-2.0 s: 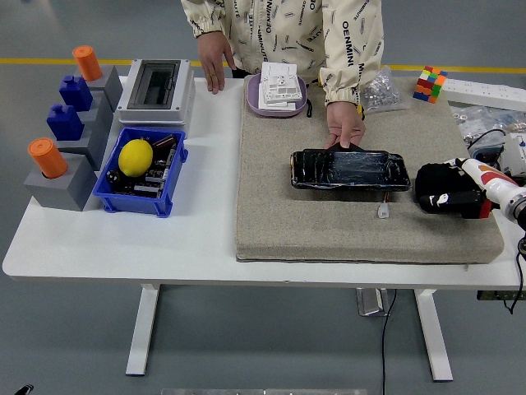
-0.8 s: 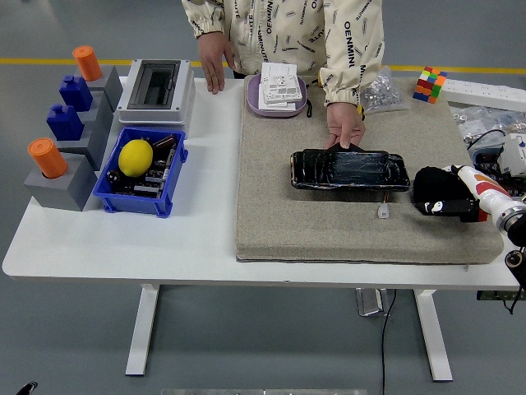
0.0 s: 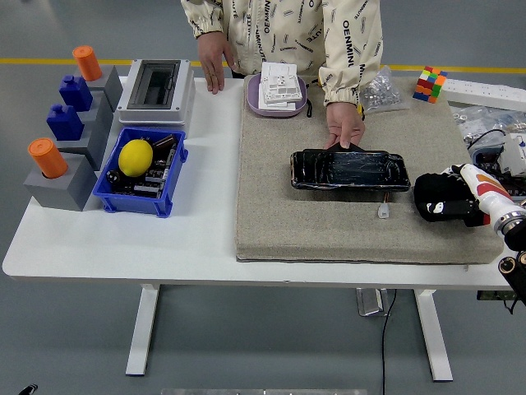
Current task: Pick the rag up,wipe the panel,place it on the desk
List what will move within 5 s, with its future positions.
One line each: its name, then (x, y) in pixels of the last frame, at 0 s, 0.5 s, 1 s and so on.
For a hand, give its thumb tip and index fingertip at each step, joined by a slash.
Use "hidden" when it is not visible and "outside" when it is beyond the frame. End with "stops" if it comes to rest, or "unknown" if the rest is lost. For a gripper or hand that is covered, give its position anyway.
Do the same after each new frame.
black rag with red patch: (450, 199) (450, 200) (453, 197) (459, 191) (457, 174) (442, 163) (424, 167) (407, 164) (382, 164) (346, 163) (325, 166)
right robot hand: (418, 207)/(436, 178) (422, 209)/(438, 179) (427, 204)/(441, 174) (432, 196)/(449, 166) (431, 180)/(448, 149) (417, 168)/(432, 139) (398, 173)/(413, 142) (381, 170)/(395, 138) (356, 170)/(369, 139) (321, 170)/(333, 138) (300, 173)/(309, 142)

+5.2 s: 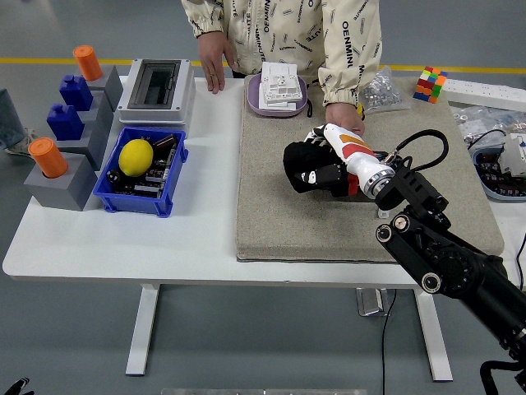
black rag with red patch: (320, 169) (312, 163) (315, 169) (337, 169) (382, 165) (422, 166) (409, 164) (381, 164) (344, 165) (319, 165) (312, 167)
right robot hand: (294, 176)/(303, 144) (288, 171)/(295, 139) (290, 178)/(299, 146) (312, 177)/(322, 145) (356, 171)/(368, 140) (394, 172)/(408, 142) (382, 171)/(396, 140) (355, 171)/(367, 140) (318, 172)/(328, 140) (294, 173)/(302, 141) (288, 176)/(294, 144)

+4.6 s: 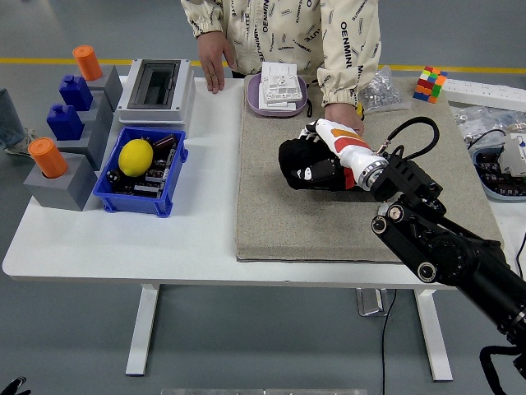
black rag with red patch: (315, 165) (312, 168) (325, 168) (367, 165) (415, 166) (439, 164) (430, 162) (400, 161) (357, 162) (319, 168) (305, 173)
right robot hand: (290, 174)/(298, 142) (288, 177)/(293, 145) (301, 177)/(307, 144) (341, 173)/(351, 140) (389, 173)/(401, 141) (413, 172)/(426, 139) (404, 170)/(416, 138) (375, 169)/(385, 137) (332, 171)/(340, 139) (295, 180)/(300, 145) (283, 185)/(285, 151)

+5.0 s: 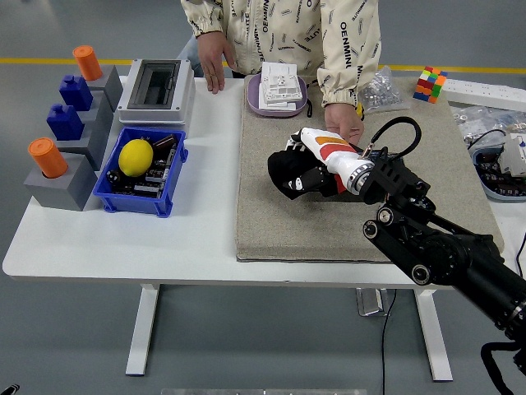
black rag with red patch: (305, 173) (326, 171) (364, 167) (401, 164) (432, 168) (448, 172) (448, 175) (447, 177) (446, 184) stops
right robot hand: (283, 185)/(285, 151) (303, 183)/(309, 147) (340, 177)/(348, 142) (376, 173)/(386, 140) (407, 177)/(418, 143) (422, 181)/(432, 148) (423, 184)/(434, 150) (423, 184)/(433, 152) (416, 183)/(426, 152) (419, 181)/(430, 149) (426, 159)/(444, 125)

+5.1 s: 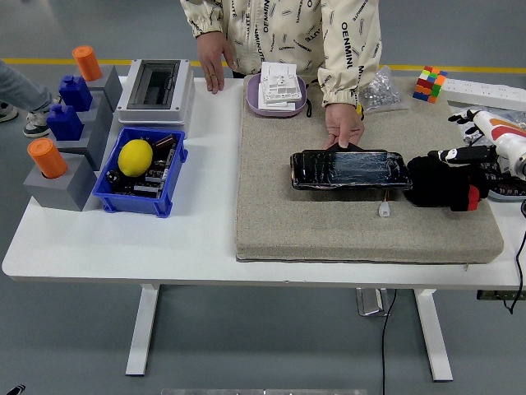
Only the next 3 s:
right robot hand: (428, 154)/(448, 119) (468, 94)/(501, 45) (468, 95)/(502, 49) (454, 93)/(476, 63) (461, 89)/(485, 59) (466, 86)/(490, 56) (466, 86)/(490, 57)
human hand on the left: (234, 68)/(222, 90) (234, 68)/(222, 90) (234, 69)/(223, 90) (233, 71)/(224, 90) (232, 74)/(222, 90) (228, 82)/(226, 92) (223, 90)/(233, 95)

